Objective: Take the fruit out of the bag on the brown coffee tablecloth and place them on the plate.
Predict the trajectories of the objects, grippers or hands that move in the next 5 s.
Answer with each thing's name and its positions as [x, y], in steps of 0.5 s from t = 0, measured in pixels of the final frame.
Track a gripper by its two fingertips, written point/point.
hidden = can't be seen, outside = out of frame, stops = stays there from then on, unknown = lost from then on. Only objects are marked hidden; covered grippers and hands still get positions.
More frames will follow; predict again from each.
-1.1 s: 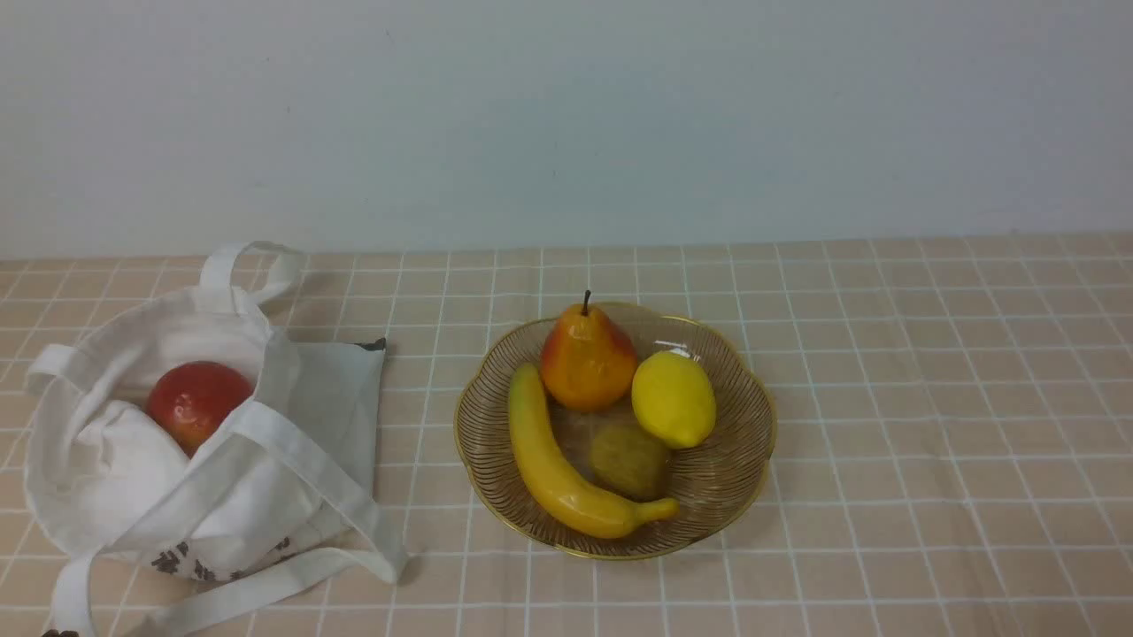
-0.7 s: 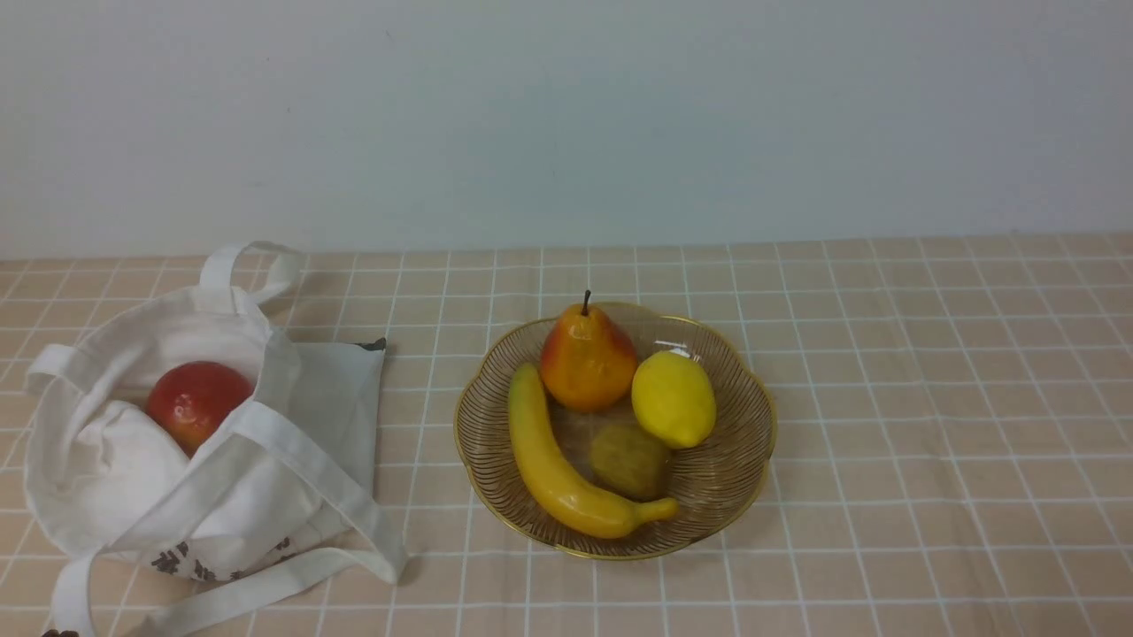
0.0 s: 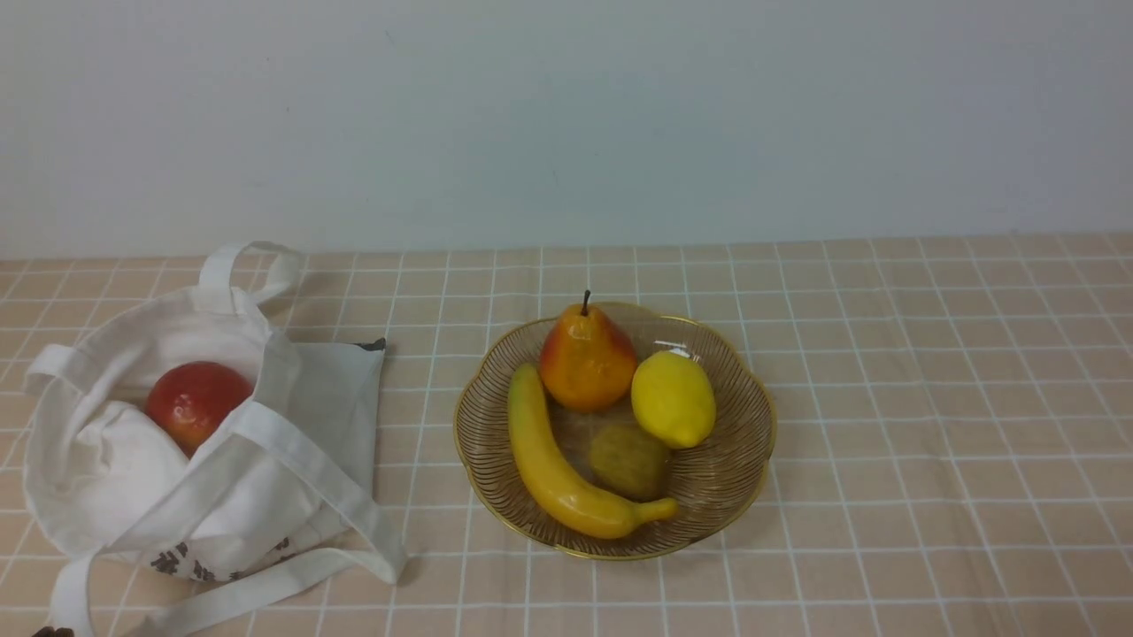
red apple: [200, 410] [200, 410] [200, 410] [200, 410] [200, 410] [200, 410] [200, 409] [191, 391] [196, 288] [509, 372] [557, 407]
robot's left gripper: outside [64, 576]/[64, 576] outside [122, 490]/[122, 490] [117, 358]/[119, 358] [163, 361]/[226, 365] [171, 385]/[254, 400] [155, 367]/[233, 383] [109, 249]/[206, 265] [479, 336]/[556, 361] [513, 379]/[586, 383]

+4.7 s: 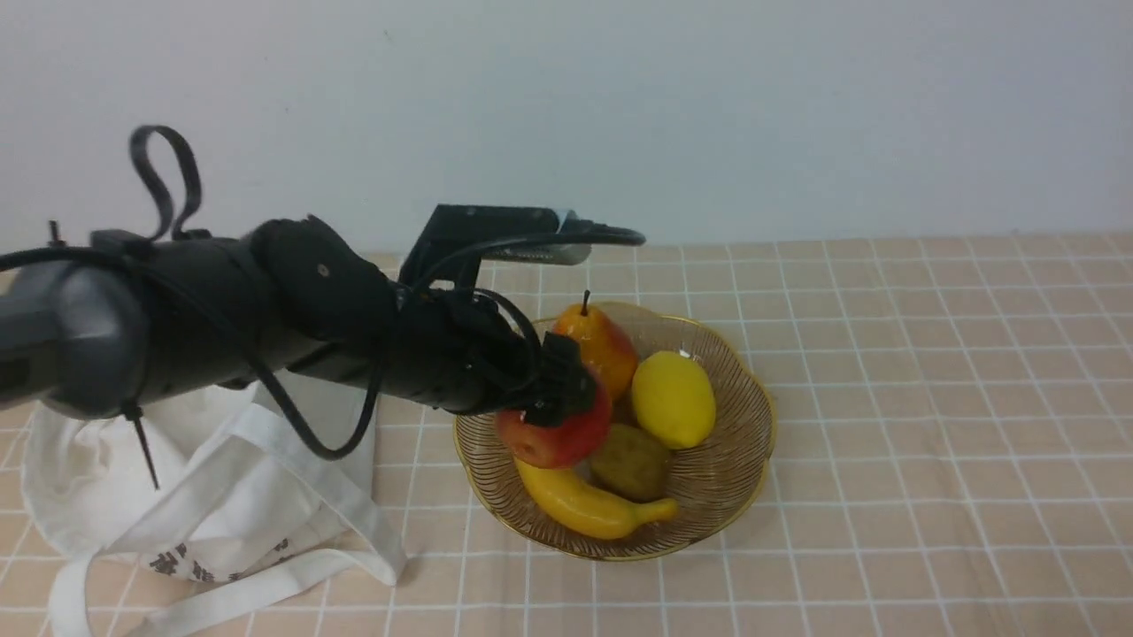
red apple: [552, 414] [561, 401] [575, 405] [584, 414] [593, 423] [600, 430] stops
brown kiwi: [628, 460] [628, 462] [648, 467] [659, 470] [669, 472] stops
robot's left gripper: [514, 382]/[587, 394] [506, 376]/[590, 381] [464, 253]/[533, 261] [236, 199]/[236, 199] outside outside outside outside outside stops

